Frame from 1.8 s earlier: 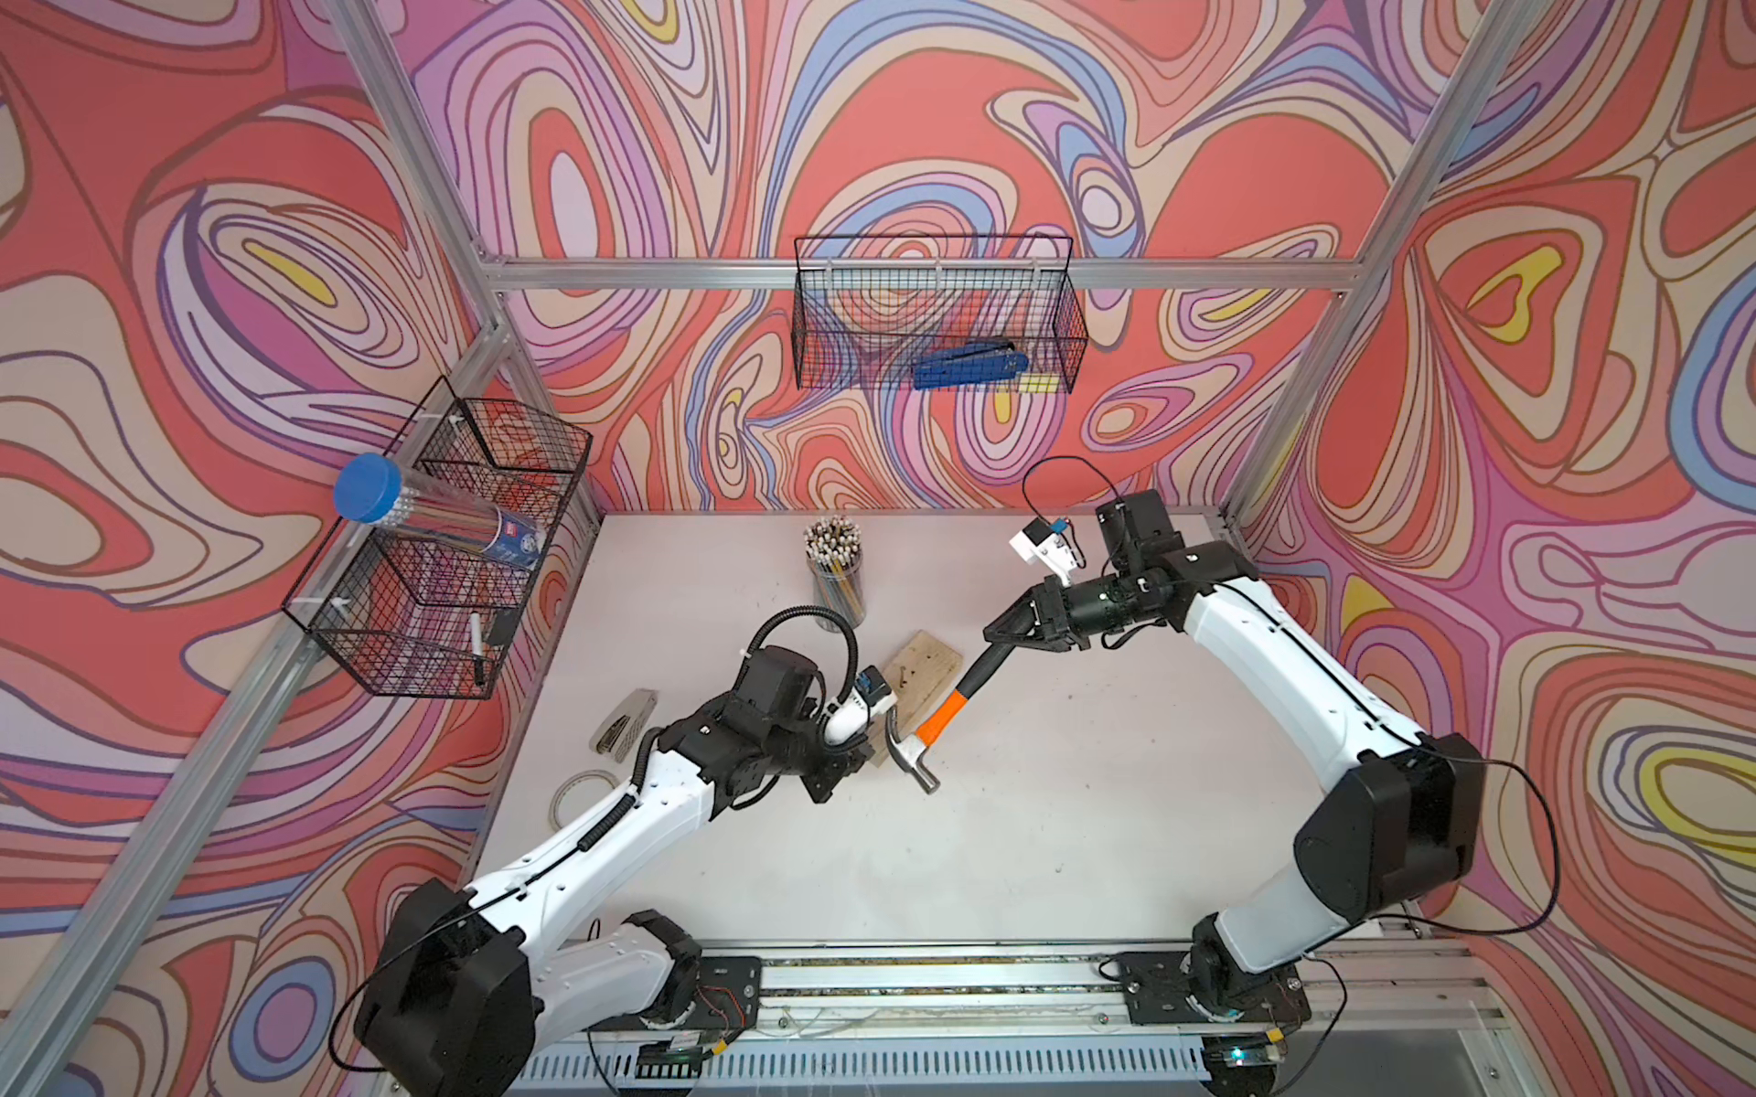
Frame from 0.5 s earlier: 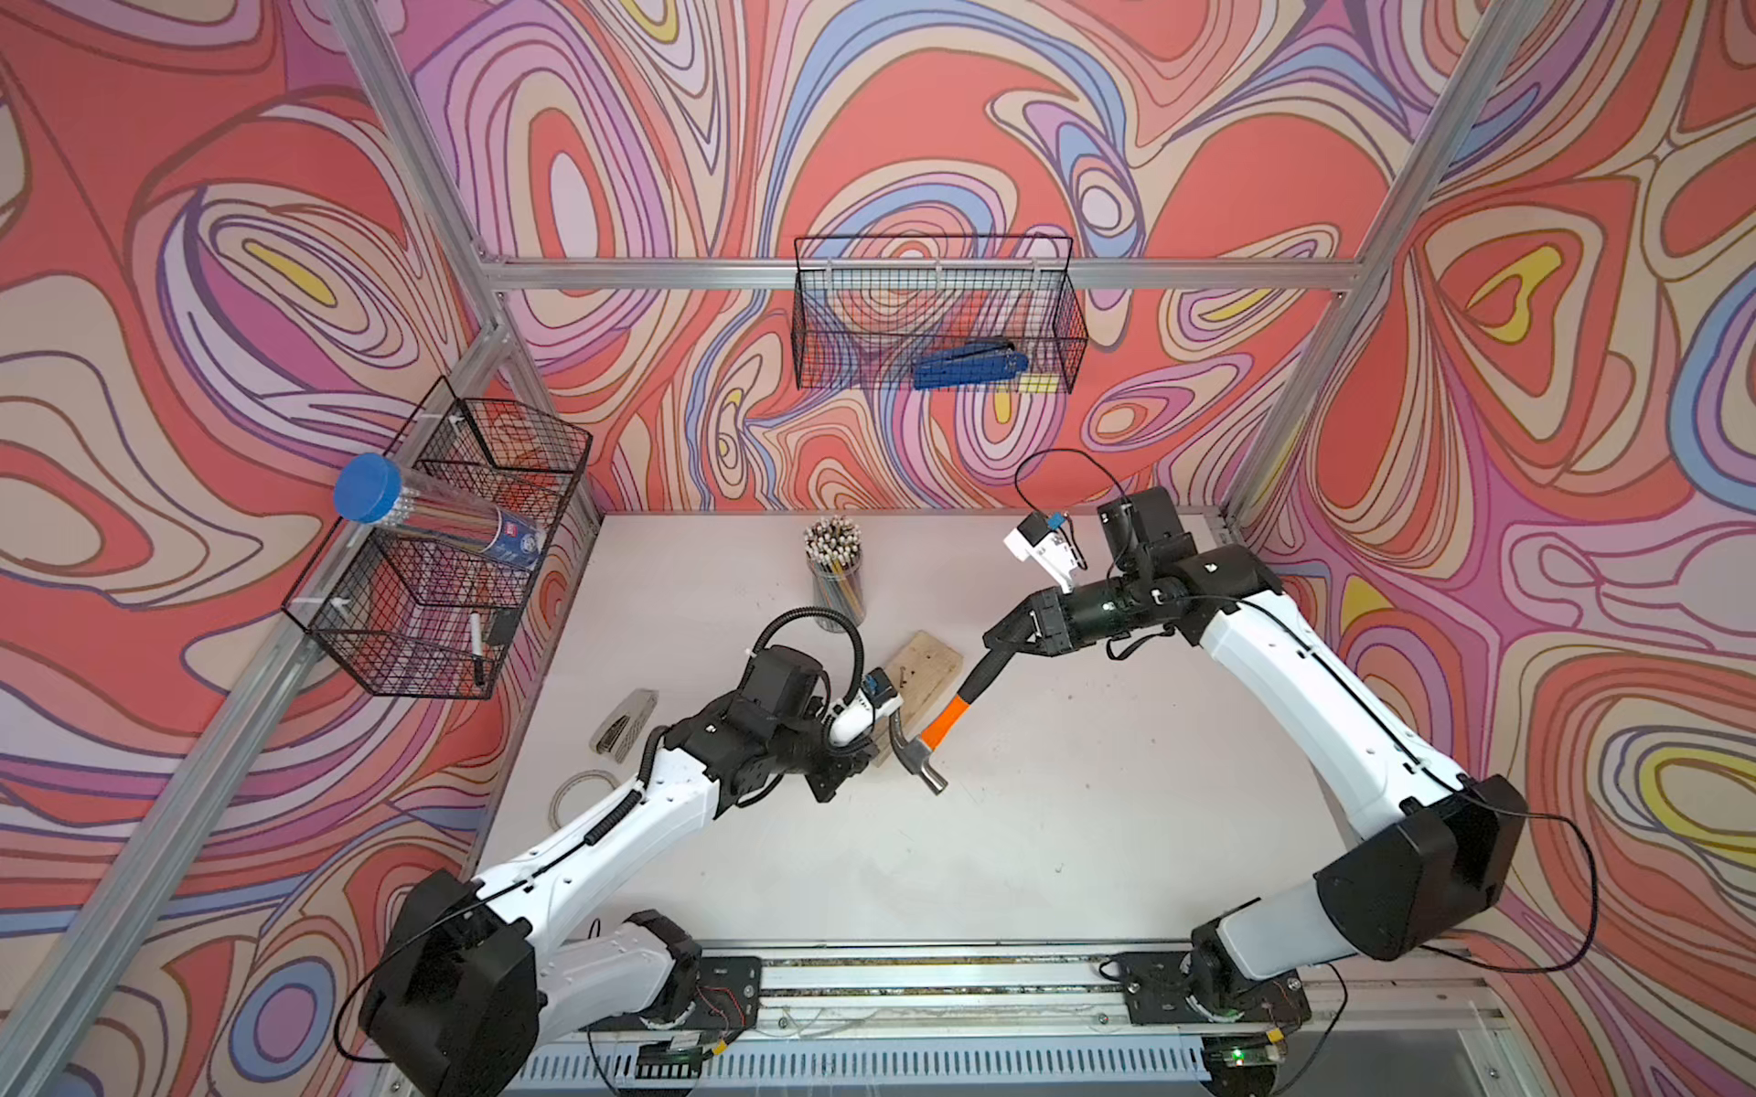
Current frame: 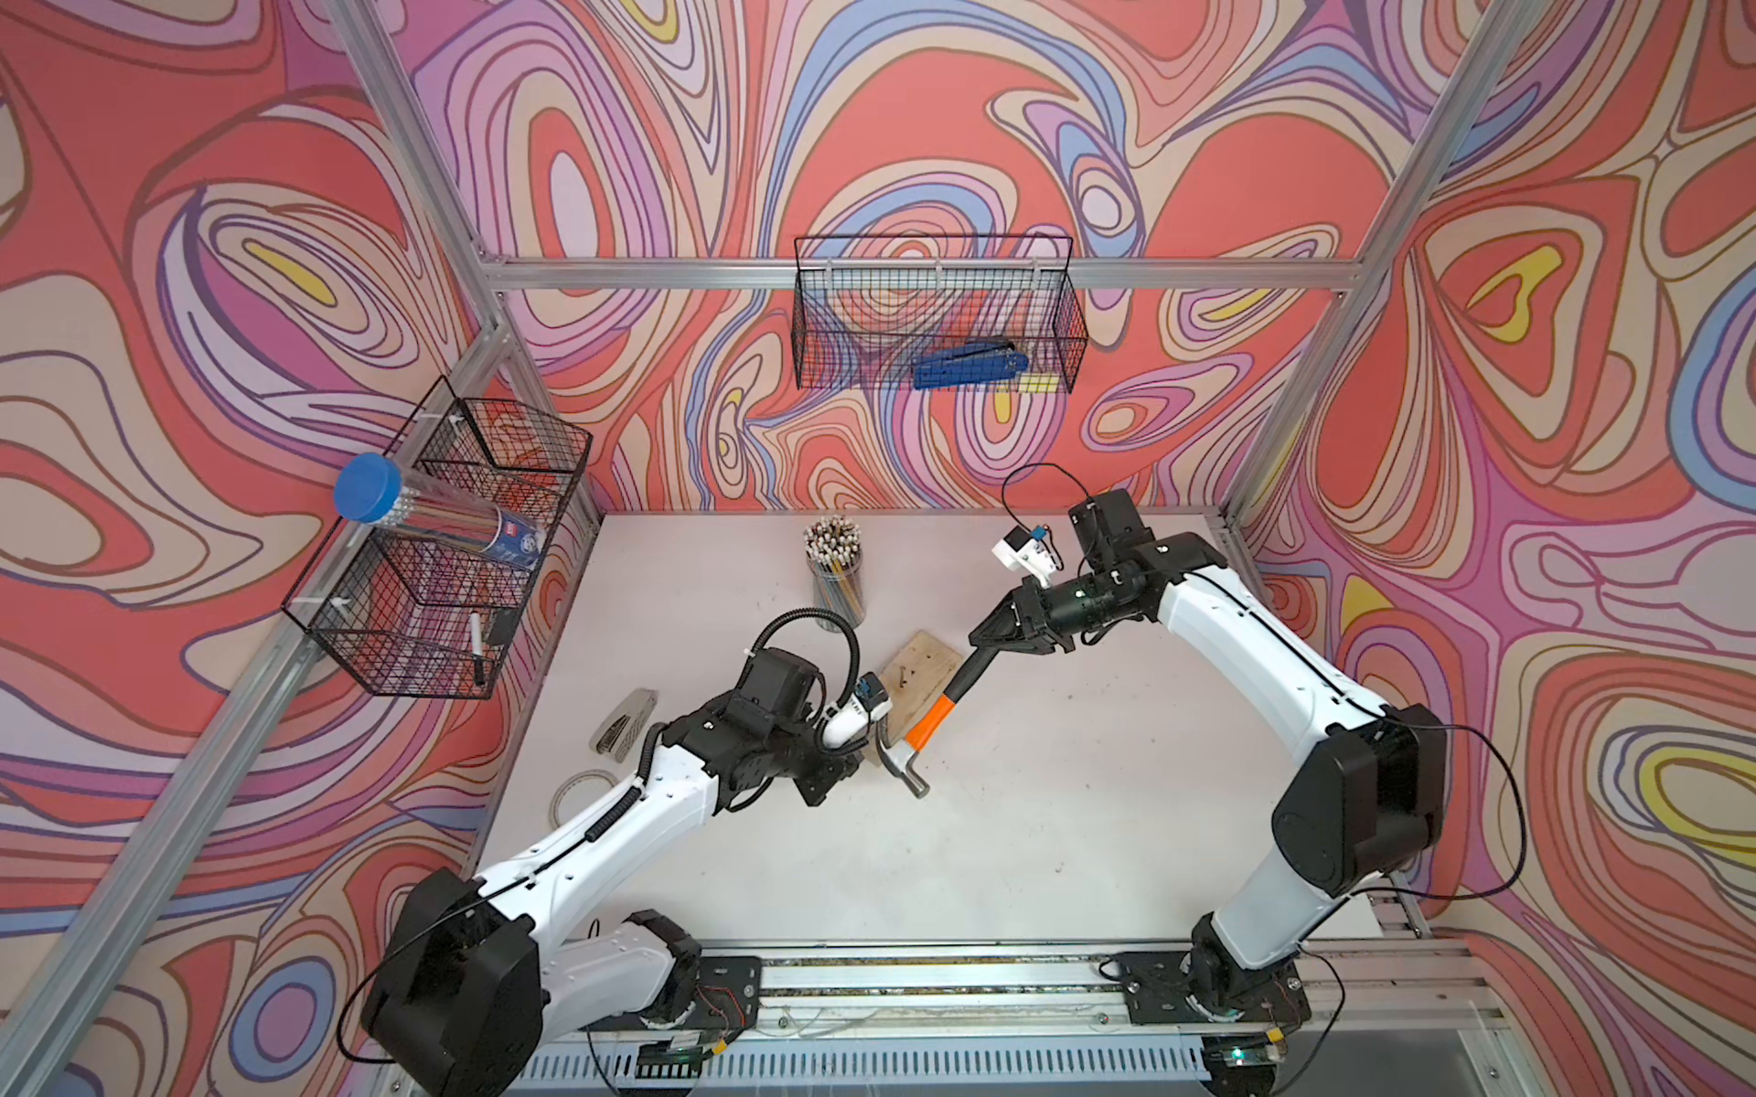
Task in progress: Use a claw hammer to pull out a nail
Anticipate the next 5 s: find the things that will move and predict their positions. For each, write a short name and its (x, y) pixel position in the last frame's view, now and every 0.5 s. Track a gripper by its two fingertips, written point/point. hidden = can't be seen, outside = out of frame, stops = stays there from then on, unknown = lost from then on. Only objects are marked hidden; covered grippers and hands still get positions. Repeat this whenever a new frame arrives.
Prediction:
claw hammer with orange and black handle: (941, 708) (936, 708) (936, 702) (966, 661) (969, 666) (971, 670) (974, 675) (946, 675) (932, 690) (915, 713) (912, 726)
robot's left gripper: (861, 756)/(862, 759) (856, 756)/(857, 758) (855, 746)/(857, 750) (876, 704)/(891, 725) (862, 687)/(882, 714) (879, 688)/(888, 702) (889, 706)/(890, 708) (858, 717)/(860, 720) (848, 733)/(849, 735) (844, 747)/(845, 750) (895, 680)/(896, 682)
robot's right gripper: (971, 641)/(977, 644) (964, 641)/(968, 644) (970, 637)/(975, 639) (1001, 603)/(1007, 606) (1014, 599)/(1020, 602) (1013, 603)/(1018, 606) (1007, 617)/(1012, 619) (969, 618)/(973, 622) (953, 630)/(956, 634) (934, 639)/(939, 640) (920, 668)/(925, 671)

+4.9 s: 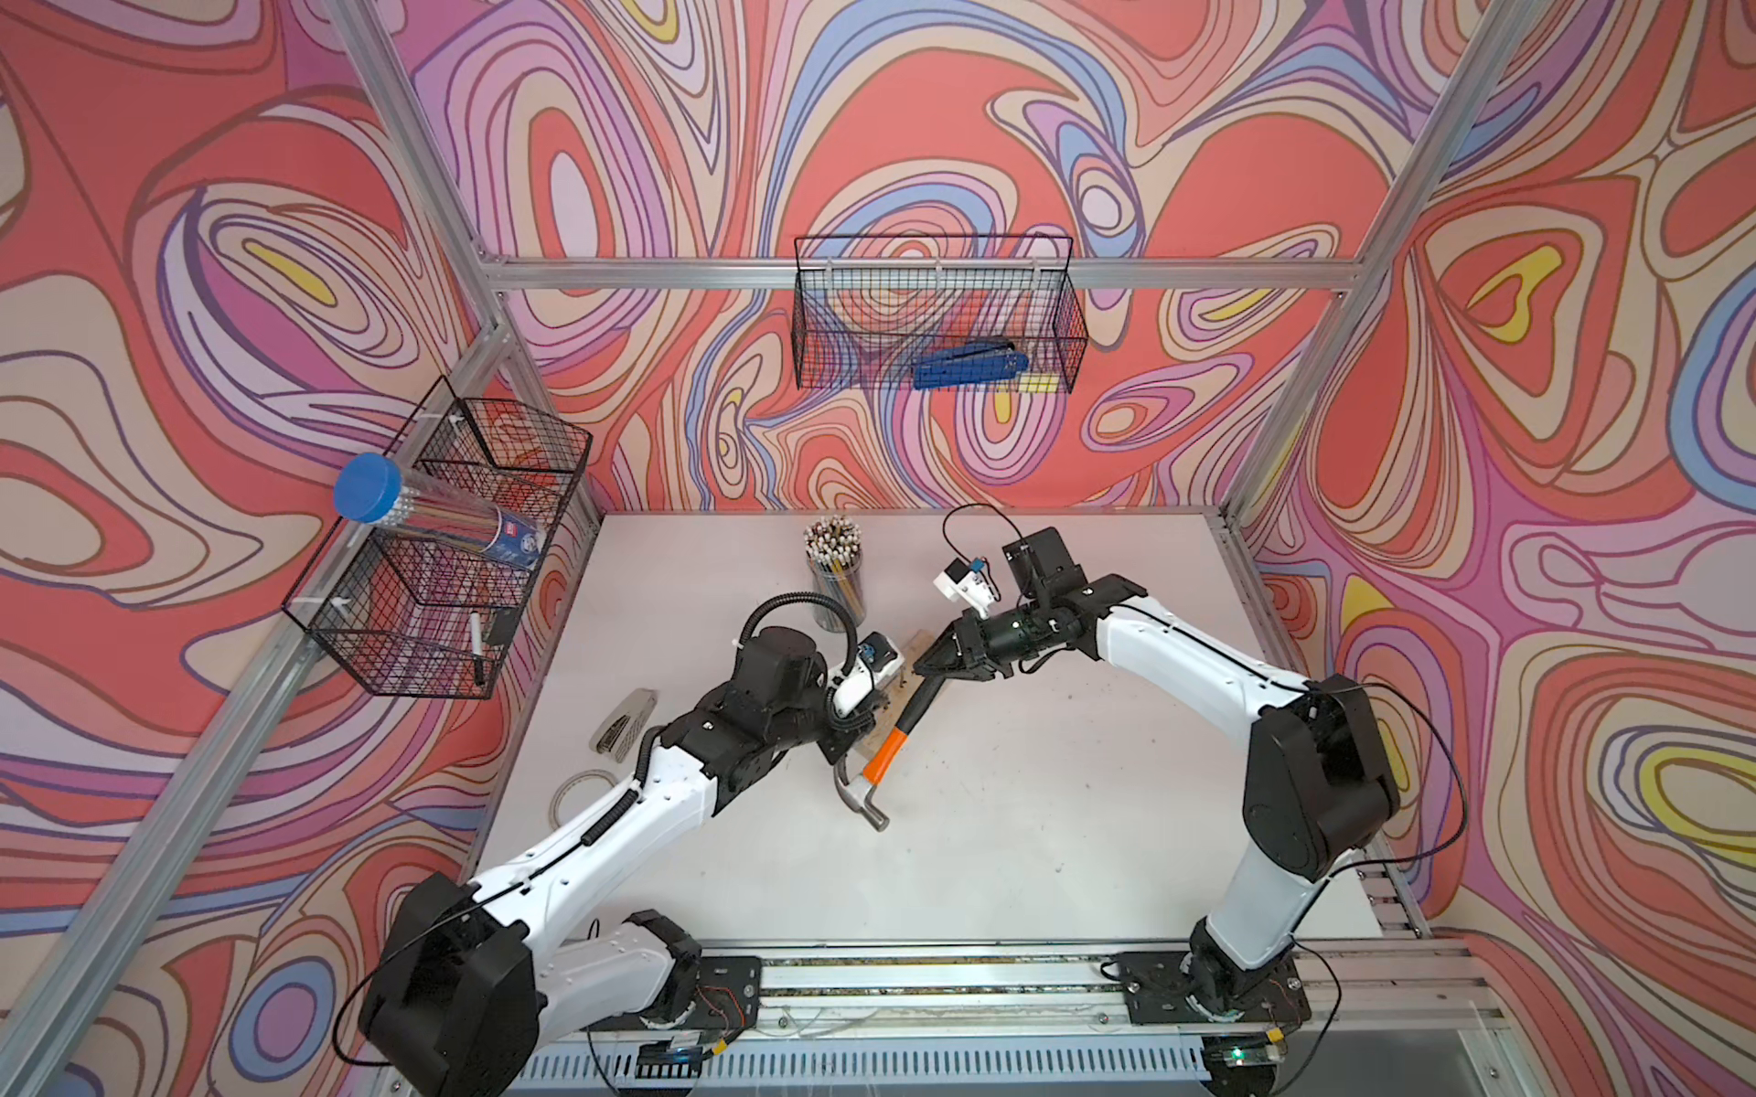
claw hammer with orange and black handle: (897, 735) (973, 689) (1001, 671) (1015, 669) (1018, 666) (1025, 648) (1013, 628) (1006, 626) (1005, 637) (1020, 641) (1050, 640)
wooden block with nails: (900, 694) (900, 694) (900, 694) (900, 694) (900, 694) (900, 694) (900, 694) (911, 692) (929, 689) (946, 682) (947, 682)
robot's left gripper: (882, 697)/(884, 699) (876, 673)/(877, 674) (811, 729)/(814, 729) (790, 744)/(793, 743) (783, 749)/(797, 748) (787, 747)/(803, 744) (809, 789)/(825, 785) (822, 757)/(837, 753) (838, 724)/(852, 721) (860, 698)/(875, 695) (824, 658)/(853, 656)
robot's right gripper: (918, 668)/(923, 670) (994, 632)/(1000, 634) (1028, 616)/(1035, 617) (1039, 616)/(1048, 618) (1042, 614)/(1051, 615) (1047, 599)/(1056, 600) (1036, 573)/(1045, 573) (973, 560)/(982, 557) (993, 585)/(1001, 581) (1022, 588)/(1032, 585) (1050, 590)/(1061, 588)

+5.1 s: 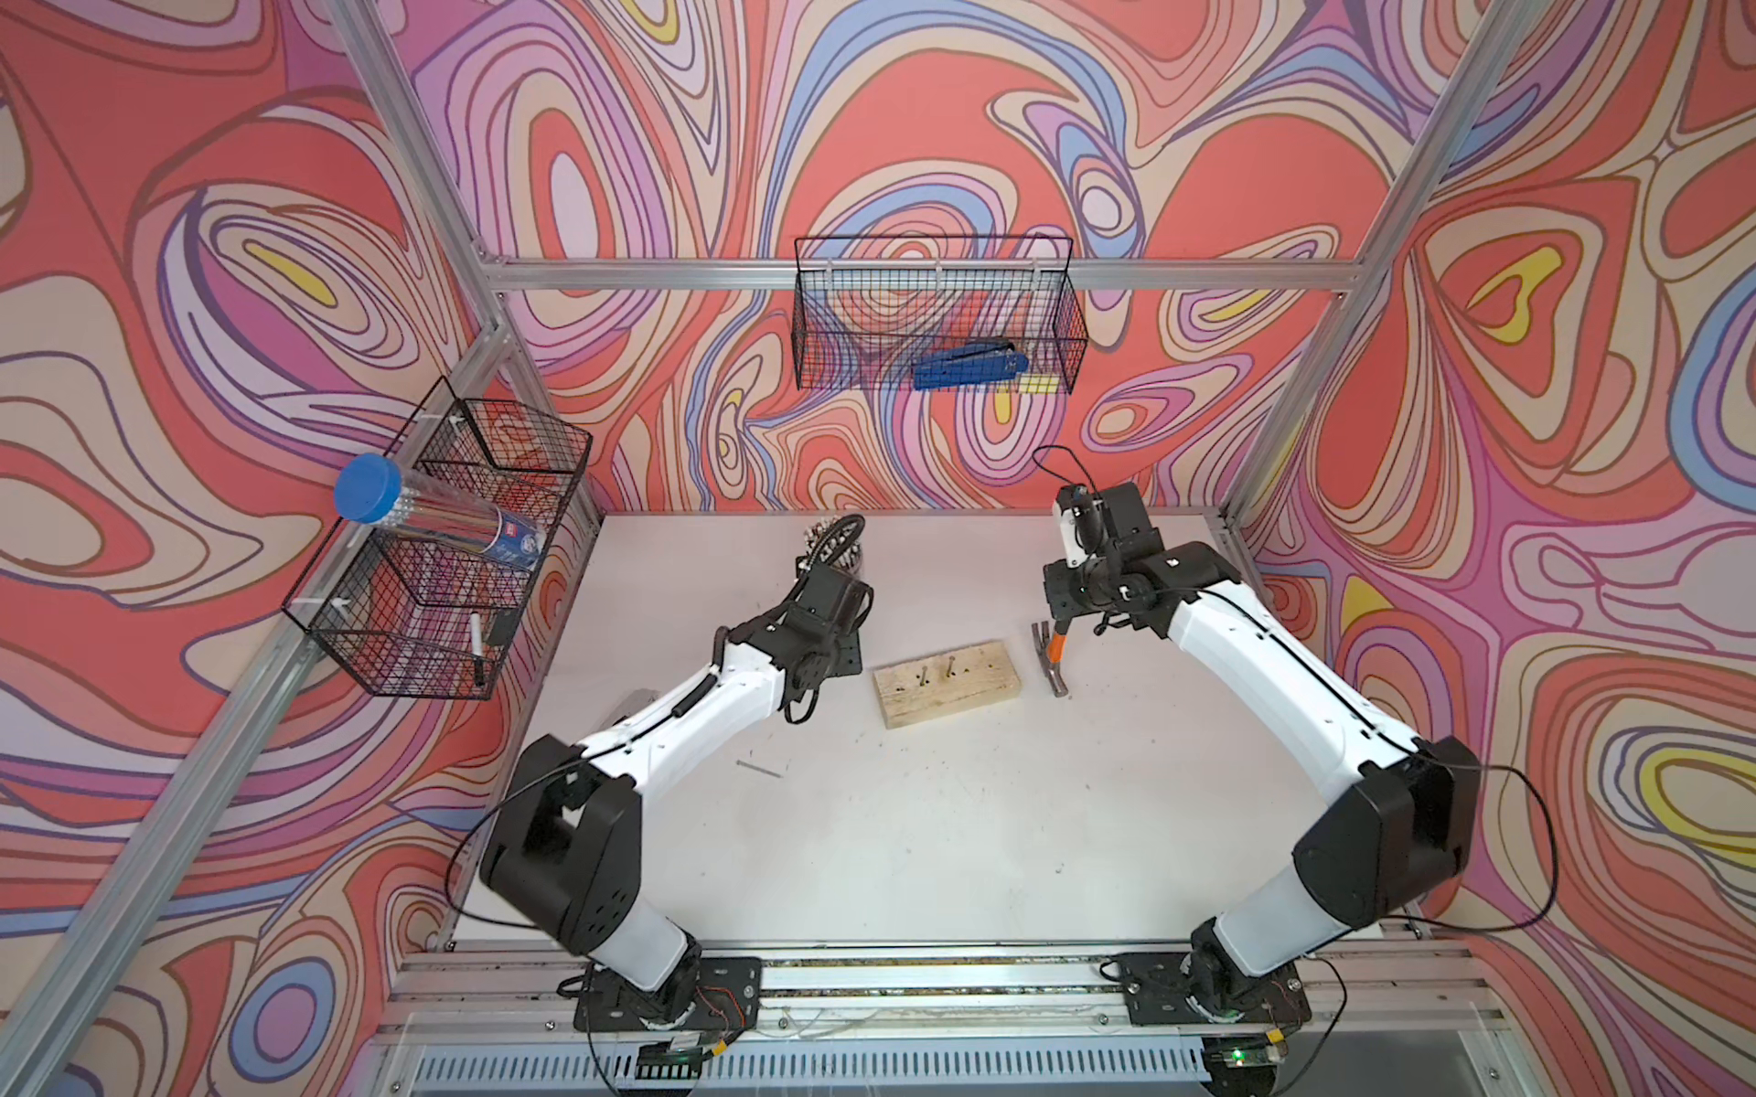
claw hammer with orange and black handle: (1056, 639) (1022, 614) (1003, 603) (989, 597) (974, 590) (969, 598) (958, 601) (951, 621) (952, 615) (956, 603) (960, 595)
robot's left gripper: (808, 647)/(847, 642) (799, 631)/(859, 620) (872, 641)/(907, 633) (906, 617)/(926, 613) (924, 603)/(926, 601) (914, 599)/(916, 597) (898, 602)/(901, 599) (894, 606)/(897, 601) (895, 598)/(897, 592) (900, 591)/(902, 585) (906, 586)/(906, 580)
robot's right gripper: (1058, 584)/(1069, 582) (1049, 561)/(1060, 560) (1050, 553)/(1054, 556) (1039, 550)/(1041, 554) (1041, 557)/(1042, 561) (1029, 583)/(1039, 593) (1054, 592)/(1071, 604) (1063, 601)/(1077, 615) (1033, 617)/(1039, 629) (1022, 598)/(1022, 606) (1018, 592)/(1016, 595)

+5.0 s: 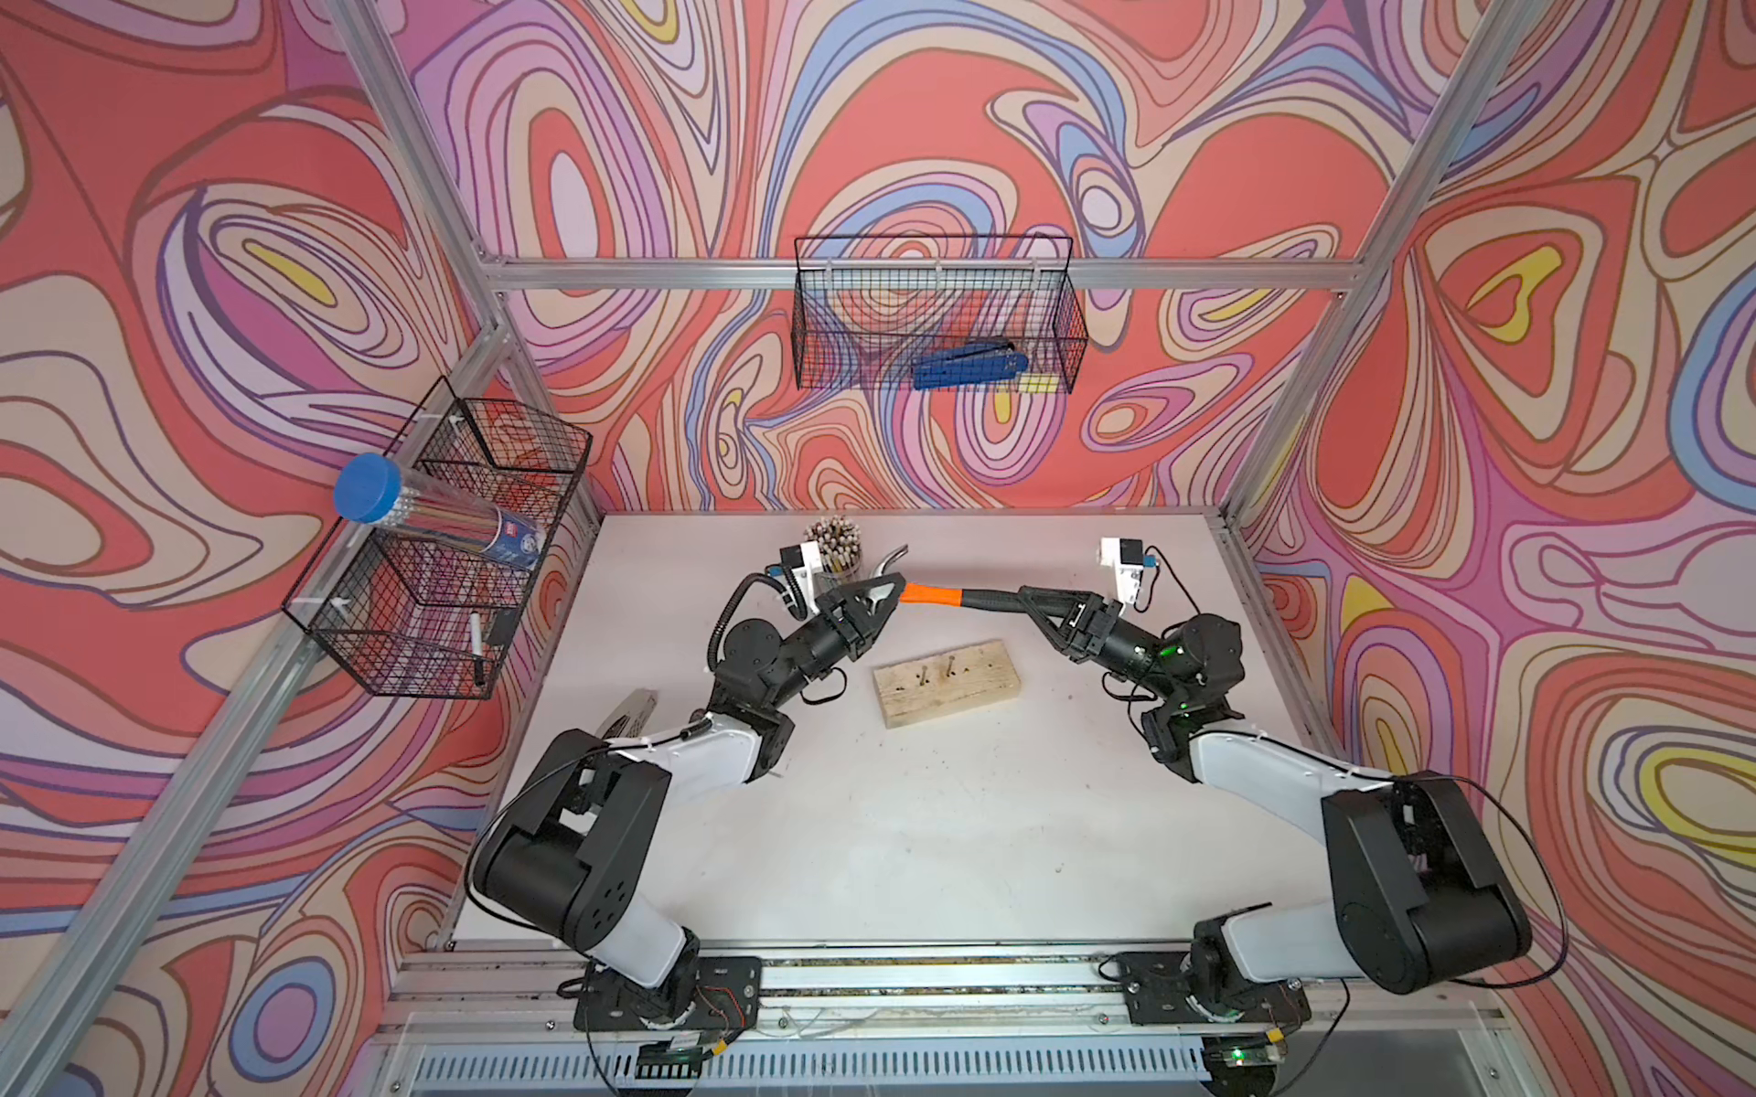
claw hammer with orange and black handle: (960, 595) (963, 595) (960, 595) (959, 598) (970, 608) (1001, 597) (1025, 625) (1029, 650) (1015, 664) (998, 669) (986, 668)
robot's left gripper: (906, 586)/(906, 580) (907, 587)/(908, 581) (905, 588)/(905, 582) (901, 587)/(901, 581) (888, 610)/(895, 591) (816, 619)/(874, 611) (801, 650)/(847, 647) (874, 656)/(911, 668) (898, 672)/(929, 690) stops
robot's right gripper: (1018, 592)/(1016, 595) (1020, 588)/(1018, 593) (1020, 586)/(1018, 592) (1018, 588)/(1018, 590) (1026, 594)/(1027, 597) (1052, 571)/(1059, 573) (1066, 589)/(1074, 590) (1050, 602)/(1060, 602) (1032, 611)/(1042, 611) (1009, 616)/(1019, 615) (995, 608)/(1005, 607)

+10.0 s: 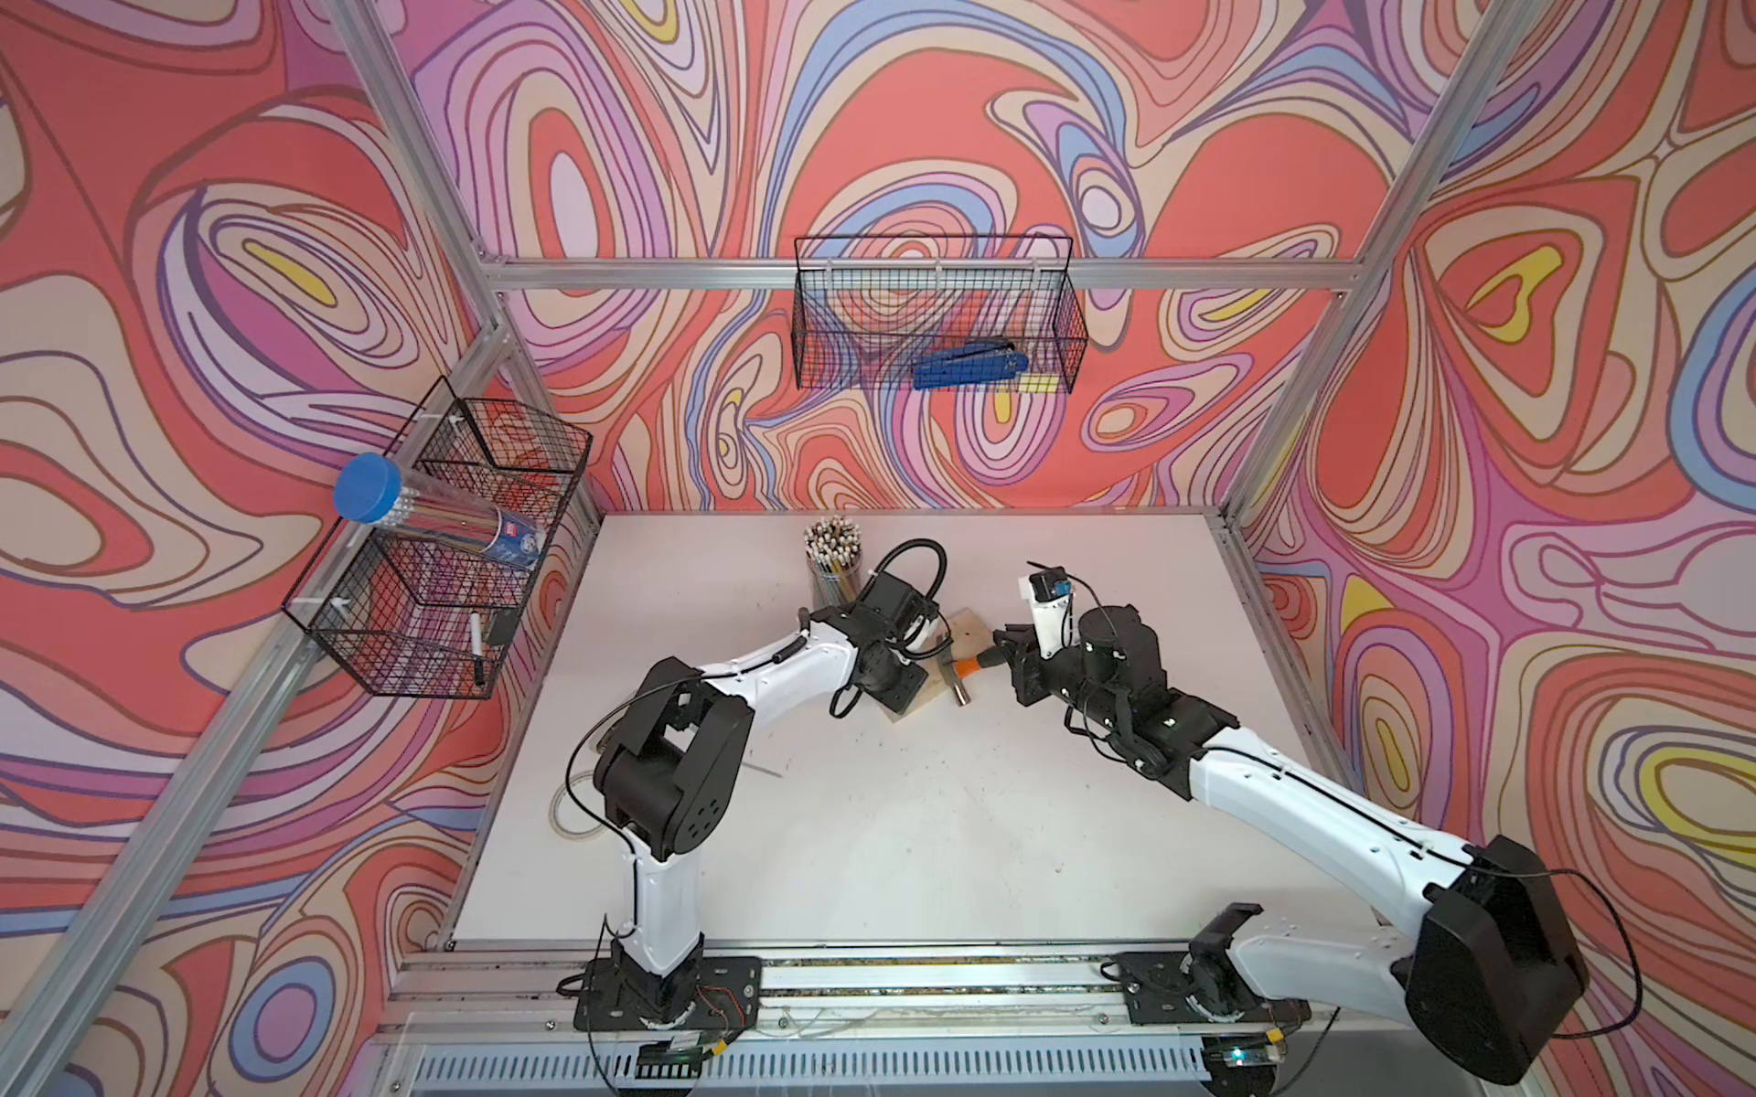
claw hammer with orange and black handle: (979, 661) (982, 664) (985, 664) (986, 668) (989, 670) (991, 672) (998, 674) (1011, 663) (1012, 646) (1004, 646) (996, 642)
robot's right gripper: (995, 637)/(1004, 633) (999, 643)/(1008, 639) (1002, 644)/(1012, 641) (1009, 651)/(1018, 648) (1014, 654)/(1023, 651) (1015, 652)/(1024, 649) (1019, 652)/(1028, 649) (1033, 645)/(1044, 642) (1039, 610)/(1050, 606) (1032, 594)/(1042, 591) (1023, 604)/(1030, 604)

